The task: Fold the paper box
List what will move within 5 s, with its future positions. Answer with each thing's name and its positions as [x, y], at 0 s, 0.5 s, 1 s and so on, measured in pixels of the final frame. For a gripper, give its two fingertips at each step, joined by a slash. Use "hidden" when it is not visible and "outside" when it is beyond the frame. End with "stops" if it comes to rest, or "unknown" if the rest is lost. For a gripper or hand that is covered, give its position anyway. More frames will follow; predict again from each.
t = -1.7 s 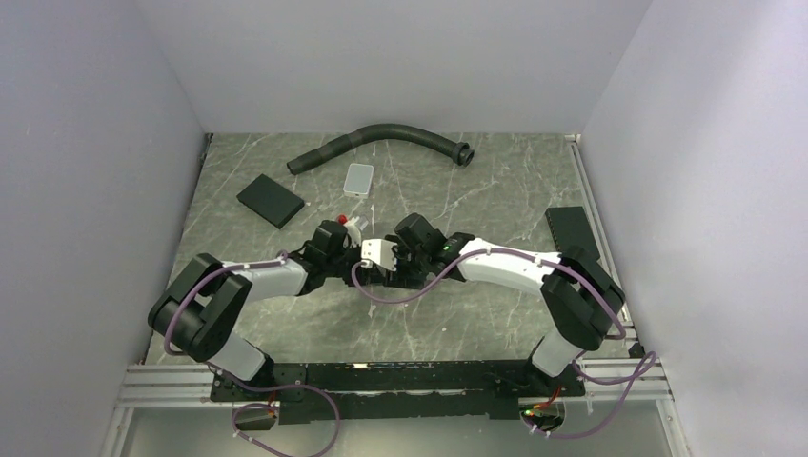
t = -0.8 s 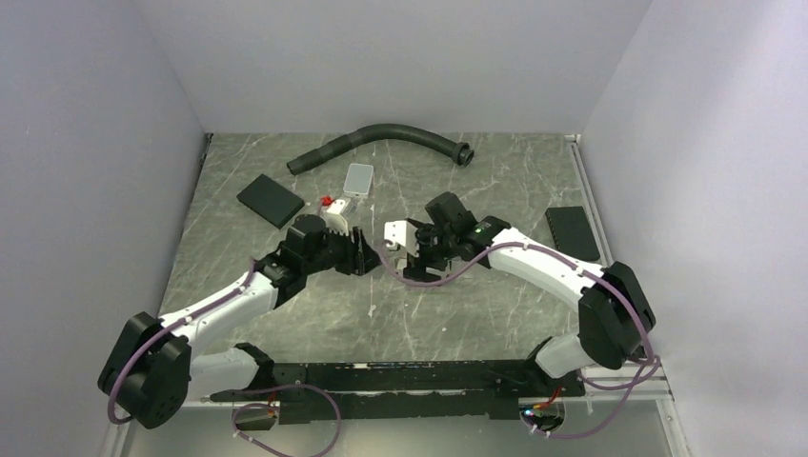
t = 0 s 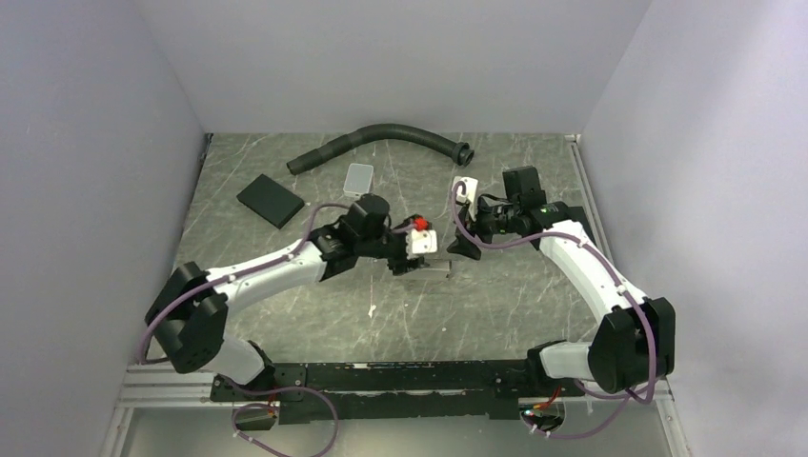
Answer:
robot's left gripper: [427, 241]/[428, 264] [422, 256]/[420, 280] [422, 258]/[421, 271] [419, 260]/[420, 270] stops
robot's right gripper: [447, 250]/[453, 223] [447, 250]/[453, 224] [447, 250]/[453, 224] [454, 261]/[460, 237] [453, 254]/[457, 235] [449, 256]/[450, 246] [449, 256]/[450, 255] [447, 259]/[448, 256] [447, 262]/[447, 258] [449, 268]/[449, 262] [454, 268]/[454, 257]

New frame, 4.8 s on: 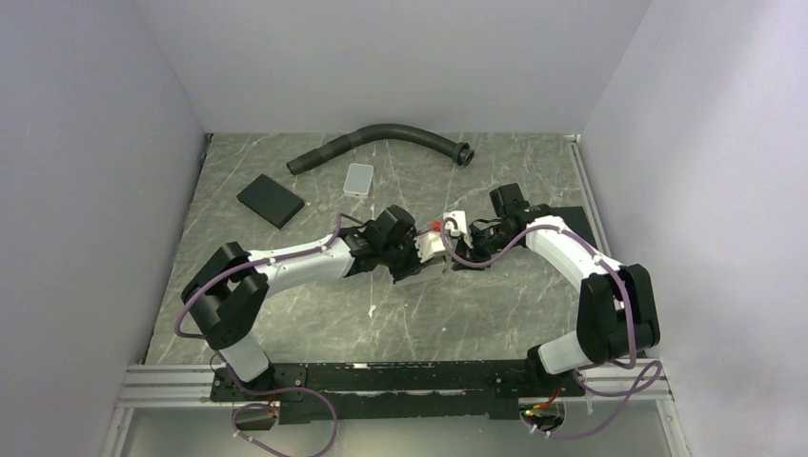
robot's right gripper: [452, 269]/[452, 262] [454, 274]/[453, 253] [452, 271]/[450, 252] [452, 271]/[450, 259] [451, 273]/[450, 265] [455, 268]/[454, 262] [458, 249]/[459, 244] [450, 251]/[451, 246] [452, 259]/[453, 252] stops

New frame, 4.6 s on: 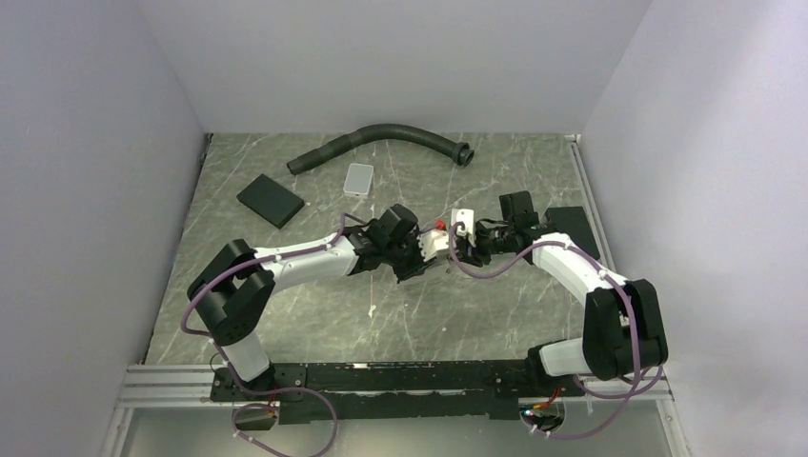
robot's right gripper: [450, 259]/[451, 249] [449, 259]/[449, 249] [448, 258]/[448, 248] [450, 257]/[450, 245] [450, 254]/[449, 242] [451, 253]/[449, 239] [453, 257]/[450, 241] [460, 274]/[456, 255] [462, 267]/[457, 249] [455, 263]/[450, 252] [456, 262]/[451, 252]

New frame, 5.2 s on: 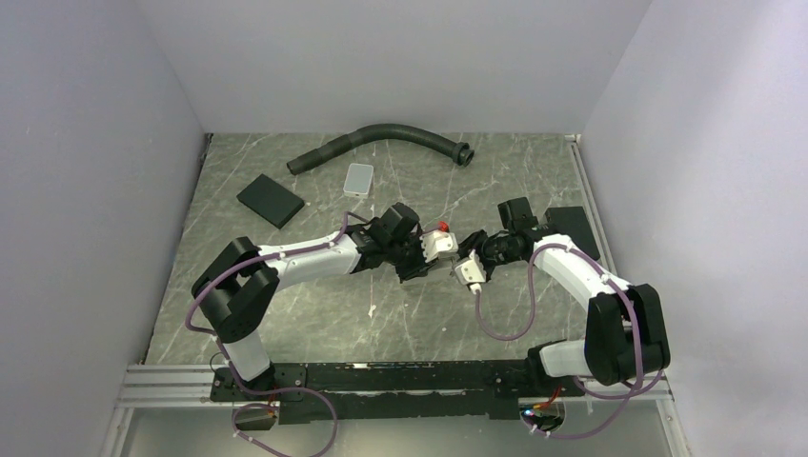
robot's right gripper: [457, 261]/[452, 251] [455, 260]/[451, 253] [455, 259]/[452, 252] [454, 259]/[452, 255] [454, 260]/[453, 257] [453, 262]/[452, 259] [453, 262]/[452, 259] [453, 263]/[452, 260] [453, 265]/[451, 262] [455, 268]/[452, 259] [475, 267]/[472, 242]

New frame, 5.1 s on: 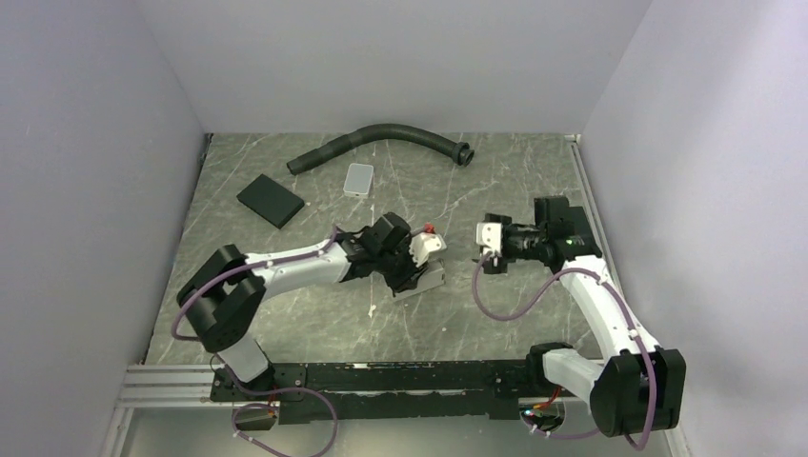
white paper box: [418, 279] [423, 248] [428, 221] [424, 209] [423, 208] [423, 215] [424, 226] [428, 243] stops
robot's left gripper: [411, 277]/[415, 285] [411, 239]/[417, 247] [420, 224]/[425, 231] [419, 212]/[424, 219] [420, 209]/[425, 218] [411, 204]/[425, 226] [386, 216]/[402, 240] [367, 217]/[382, 227] [386, 219]/[398, 224] [394, 226]/[402, 229] [402, 229]/[406, 231]
robot's right gripper: [473, 259]/[474, 230] [454, 253]/[457, 222] [445, 243]/[441, 217] [434, 219]/[425, 197] [428, 207]/[424, 199] [430, 212]/[426, 204] [430, 223]/[428, 215] [435, 244]/[432, 234] stops

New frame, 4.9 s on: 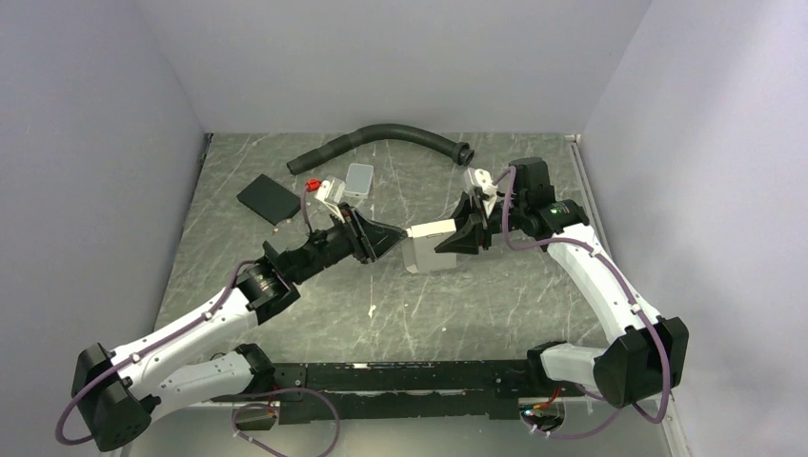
robot's left gripper: [401, 229]/[405, 231] [404, 228]/[405, 228] [399, 222]/[401, 222] [398, 220]/[400, 220] [397, 219]/[398, 218] [396, 216]/[397, 215] [395, 215]/[395, 215] [392, 214]/[395, 213] [360, 223]/[374, 236] [369, 237]/[381, 261] [382, 237]/[391, 256]
robot's right gripper: [435, 248]/[432, 238] [434, 246]/[432, 236] [430, 242]/[429, 232] [429, 242]/[428, 232] [427, 240]/[427, 230] [425, 238]/[426, 229] [422, 237]/[424, 229] [421, 237]/[422, 229] [426, 240]/[425, 232] [431, 255]/[427, 247] [432, 259]/[429, 250]

